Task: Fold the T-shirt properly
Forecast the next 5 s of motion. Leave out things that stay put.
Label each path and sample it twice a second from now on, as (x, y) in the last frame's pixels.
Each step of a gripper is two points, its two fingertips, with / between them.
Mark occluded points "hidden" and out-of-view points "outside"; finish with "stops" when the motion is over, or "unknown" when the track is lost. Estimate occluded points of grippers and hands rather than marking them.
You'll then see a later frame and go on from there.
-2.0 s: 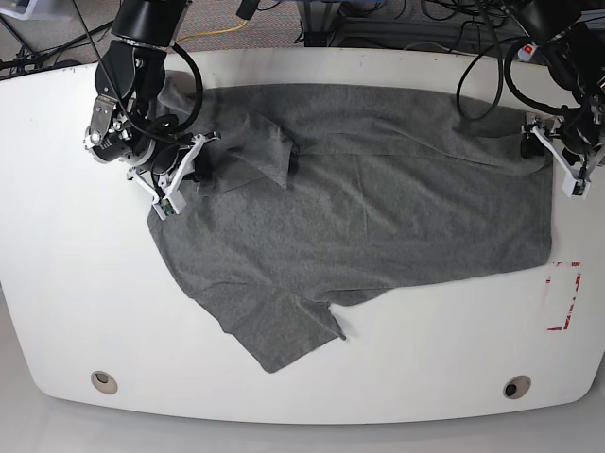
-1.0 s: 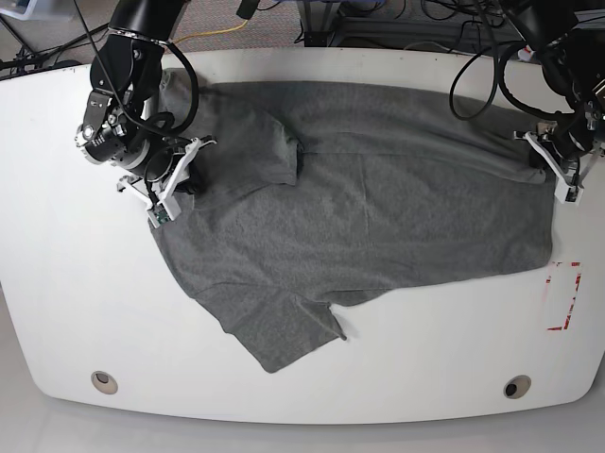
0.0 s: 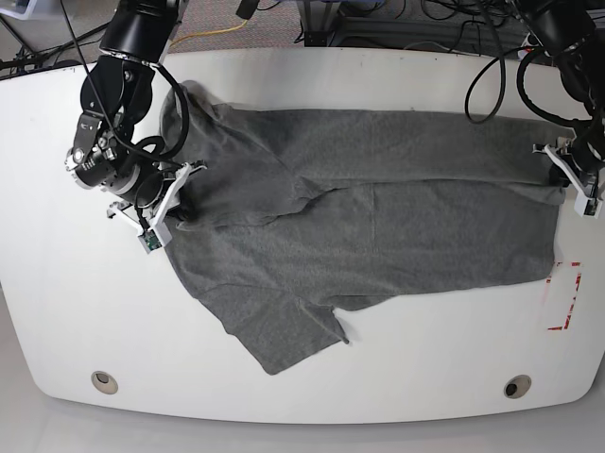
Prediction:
robot's left gripper: (560, 185)/(557, 185) (549, 197)/(547, 196) (567, 205)/(540, 198) (556, 163)/(529, 151) (553, 157)/(526, 148) (555, 167)/(528, 157) (565, 167)/(540, 162) (564, 167)/(539, 160) (564, 167)/(539, 160) (566, 168)/(541, 161) (601, 184)/(574, 178)
robot's right gripper: (188, 216)/(188, 216) (190, 220)/(190, 220) (194, 191)/(153, 209) (197, 118)/(157, 135) (193, 115)/(153, 131) (184, 118)/(161, 127) (185, 114)/(162, 123) (159, 110)/(137, 120) (146, 127)/(123, 139) (190, 98)/(168, 108) (189, 92)/(169, 100)

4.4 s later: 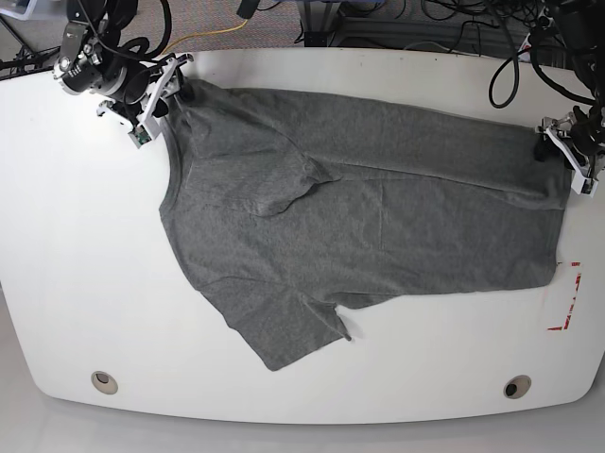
grey T-shirt: (342, 207) (343, 206) (343, 205) (343, 205) (343, 189) (343, 173) stops
robot's left gripper: (565, 167)/(540, 161) (593, 184)/(566, 177) (591, 162)/(564, 158) (575, 158)/(552, 154) (561, 128)/(559, 128) (567, 100)/(553, 95) (586, 135)/(560, 124) (594, 174)/(568, 166) (590, 202)/(564, 198) (584, 224)/(558, 221) (583, 221)/(557, 218)
robot's right gripper: (187, 99)/(165, 110) (190, 93)/(169, 101) (183, 94)/(174, 97) (181, 94)/(173, 97) (156, 99)/(155, 100) (147, 88)/(145, 89) (165, 96)/(135, 112) (166, 155)/(136, 169) (162, 240)/(135, 245) (192, 278)/(166, 281) (216, 273)/(191, 275)

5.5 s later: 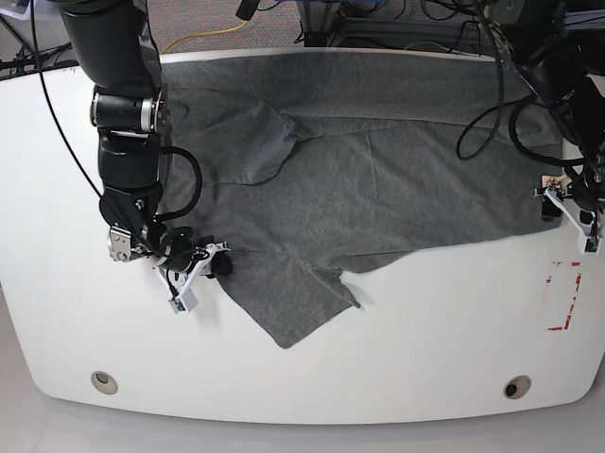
grey T-shirt: (343, 170) (343, 170) (343, 170) (343, 170) (345, 172) (348, 172) (351, 168) (348, 150) (343, 128) (342, 114) (341, 112)
robot's left gripper: (581, 222)/(550, 219) (571, 232)/(540, 233) (569, 222)/(539, 225) (556, 230)/(553, 230) (553, 229)/(552, 229) (564, 242)/(563, 242) (571, 241)/(569, 241) (569, 213)/(568, 213) (576, 180)/(575, 180) (570, 145)/(569, 145) (582, 144)/(557, 136)
robot's right gripper: (229, 272)/(219, 273) (228, 271)/(226, 271) (227, 270)/(225, 271) (228, 270)/(226, 271) (225, 272)/(224, 272) (213, 286)/(212, 287) (200, 284)/(199, 284) (170, 245)/(168, 246) (164, 182)/(162, 182) (168, 124)/(167, 124) (184, 111)/(152, 125)

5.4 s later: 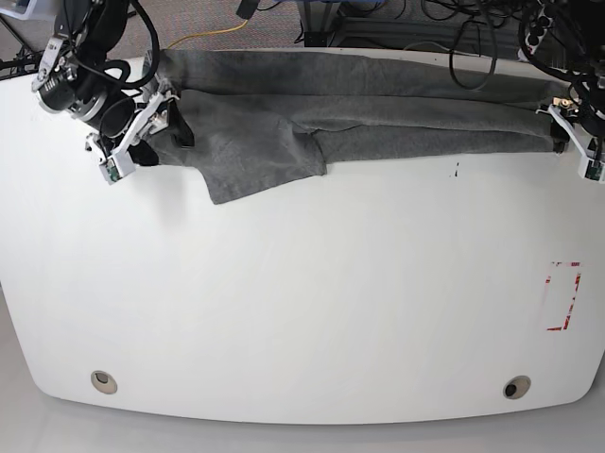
robot's left gripper: (586, 167)/(559, 159) (576, 131)/(551, 125) (578, 136)/(554, 130) (578, 135)/(553, 129) (578, 136)/(554, 130) (578, 137)/(554, 131) (572, 139)/(548, 132) (574, 143)/(549, 136) (580, 167)/(555, 159) (570, 144)/(548, 139) (551, 128)/(534, 125)
robot's right gripper: (186, 141)/(155, 154) (206, 181)/(177, 192) (216, 194)/(190, 200) (245, 190)/(220, 196) (236, 193)/(235, 193) (207, 177)/(206, 178) (185, 144)/(184, 144) (179, 122)/(162, 127) (189, 124)/(155, 136) (208, 128)/(195, 131) (213, 115)/(202, 119)

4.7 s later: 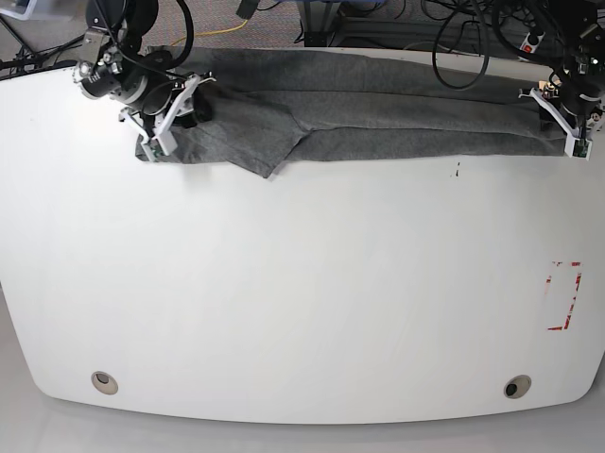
grey T-shirt: (338, 107) (336, 123) (318, 163) (311, 179) (311, 179) (311, 179) (311, 179) (311, 180) (303, 183) (289, 183) (278, 183)
robot's left gripper: (569, 136)/(551, 133) (550, 144)/(533, 140) (534, 177)/(517, 172) (556, 192)/(527, 189) (557, 174)/(530, 176) (539, 172)/(512, 173) (523, 172)/(502, 173) (518, 181)/(514, 180) (471, 201)/(466, 198) (396, 213)/(392, 209) (359, 204)/(355, 200)
robot's right gripper: (205, 121)/(193, 125) (213, 129)/(202, 133) (183, 195)/(173, 198) stops

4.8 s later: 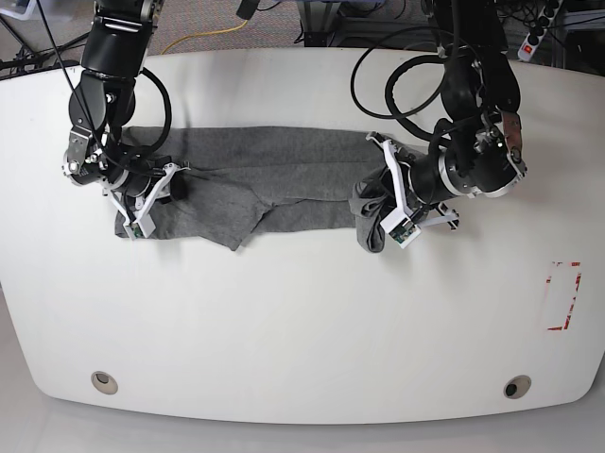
grey T-shirt: (282, 183) (273, 182) (268, 182) (265, 182) (264, 181) (267, 181) (267, 181) (267, 181) (267, 181) (265, 183) (261, 185)
robot's left gripper: (370, 209)/(366, 205) (337, 213)/(330, 205) (323, 203)/(316, 196) (278, 220)/(259, 185) (364, 219)/(341, 190) (332, 170)/(317, 140) (341, 214)/(322, 180) (423, 197)/(397, 173) (421, 185)/(395, 167) (426, 195)/(399, 176) (431, 210)/(403, 190)
robot's right gripper: (182, 195)/(172, 197) (182, 195)/(172, 197) (182, 195)/(172, 197) (185, 194)/(175, 196) (185, 194)/(175, 197) (191, 195)/(181, 197) (174, 217)/(156, 220) (135, 211)/(110, 204) (143, 201)/(121, 192) (177, 200)/(165, 192) (159, 207)/(157, 206)

